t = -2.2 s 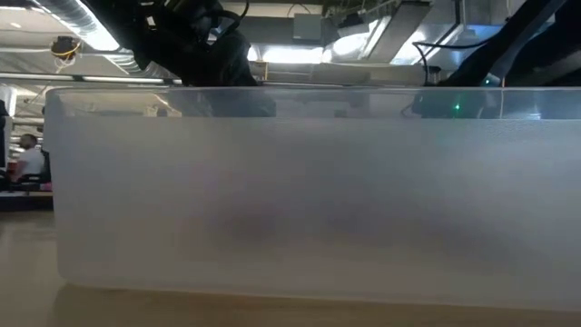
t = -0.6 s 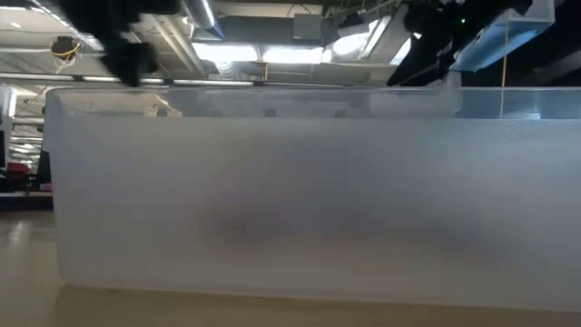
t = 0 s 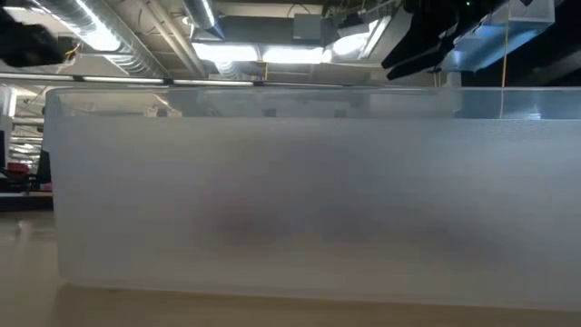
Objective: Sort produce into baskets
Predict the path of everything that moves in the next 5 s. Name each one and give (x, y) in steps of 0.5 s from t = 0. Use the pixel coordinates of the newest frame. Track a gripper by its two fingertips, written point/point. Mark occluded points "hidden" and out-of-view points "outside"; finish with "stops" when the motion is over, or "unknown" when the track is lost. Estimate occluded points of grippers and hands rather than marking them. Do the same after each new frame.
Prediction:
yellow lemon: hidden hidden hidden hidden hidden hidden hidden (49, 84) (127, 84) (155, 87) hidden
robot's left gripper: outside outside outside outside outside outside outside (61, 89)/(45, 72) (135, 88)/(142, 80) (154, 90)/(167, 92) (166, 121)/(181, 124)
robot's right gripper: (386, 60)/(389, 73) (385, 70)/(388, 82) (384, 72)/(387, 84) stops

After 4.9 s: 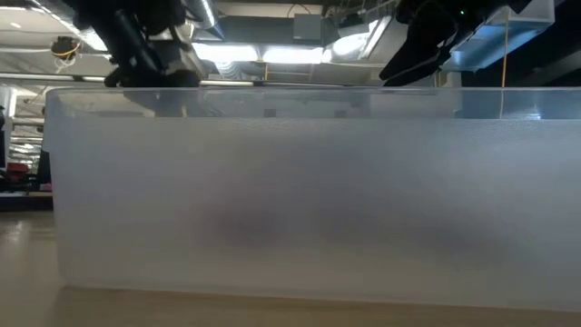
robot's left gripper: (166, 114)/(181, 117) (163, 155)/(178, 157) (154, 173)/(168, 177) (159, 172)/(177, 175) (190, 136)/(205, 135) (180, 114)/(192, 97) (131, 72)/(128, 23) outside outside outside outside

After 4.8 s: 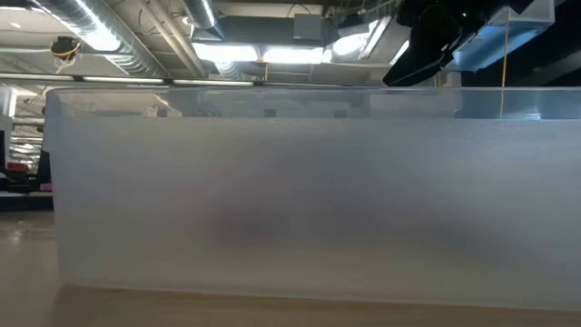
red-orange mango: hidden hidden hidden hidden hidden (74, 48) (168, 33) (268, 16) (287, 5) (302, 4) (326, 9)
robot's left gripper: outside outside outside outside outside (50, 67)/(27, 16) (191, 62)/(196, 33) (264, 16)/outside (281, 2)/outside outside outside
robot's right gripper: (386, 76)/(387, 87) (387, 76)/(387, 88) (387, 76)/(387, 88) (387, 77)/(387, 88) (386, 79)/(386, 90) (388, 72)/(385, 88) (390, 64)/(383, 86) (349, 8)/(337, 43) outside/(288, 20) outside/(286, 0) outside/(286, 0)

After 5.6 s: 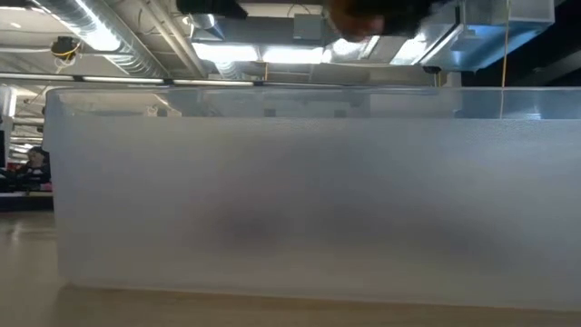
robot's left gripper: (247, 16)/outside (245, 46)/(256, 21) (239, 56)/(244, 36) (214, 110)/(221, 98) (213, 107)/(216, 93) stops
robot's right gripper: (351, 10)/(353, 25) (418, 66)/(428, 69) (433, 124)/(446, 123) (450, 166)/(464, 162) (460, 188)/(474, 183) (461, 189)/(479, 181) (451, 142)/(468, 141) (467, 126)/(477, 128) (531, 127)/(519, 135) outside outside

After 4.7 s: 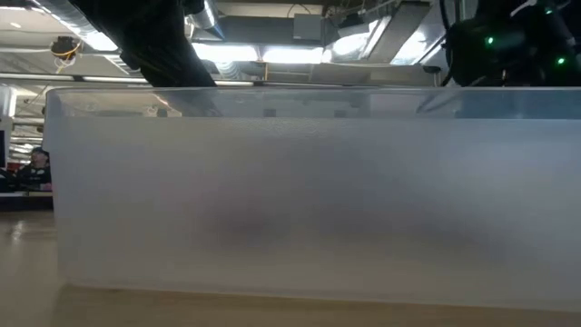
yellow lemon: hidden hidden hidden hidden hidden hidden (277, 53) (273, 47) (267, 36) (261, 26) (222, 83)
robot's left gripper: (214, 106)/(216, 94) (214, 106)/(216, 93) (213, 106)/(217, 93) (214, 106)/(216, 93) (215, 105)/(219, 91) (230, 88)/(234, 70) (251, 60)/(247, 51) (273, 18)/(266, 25) (269, 14)/(267, 19) (267, 25)/(269, 21) (224, 89)/(233, 85)
robot's right gripper: outside outside outside outside outside/(561, 174) (421, 134)/(418, 132) (304, 70)/(309, 80) (270, 7)/(274, 31) outside/(269, 22) outside/(346, 35) (426, 59)/(427, 75)

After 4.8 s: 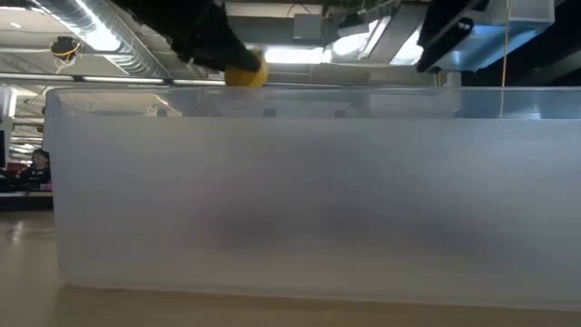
yellow lemon: (246, 71) (186, 101) hidden hidden hidden hidden hidden hidden hidden hidden hidden
robot's left gripper: (251, 72)/(258, 68) (187, 104)/(200, 101) (161, 135)/(176, 138) (146, 168)/(158, 176) (143, 165)/(157, 178) (160, 135)/(177, 141) (165, 133)/(181, 138) (164, 133)/(181, 138) (164, 133)/(181, 138) (171, 131)/(187, 134) (224, 92)/(234, 81)
robot's right gripper: (421, 39)/(420, 66) (445, 102)/(446, 108) (459, 133)/(458, 134) (458, 139)/(457, 141) (451, 136)/(450, 139) outside/(546, 124) outside outside outside outside (467, 63)/(463, 68)

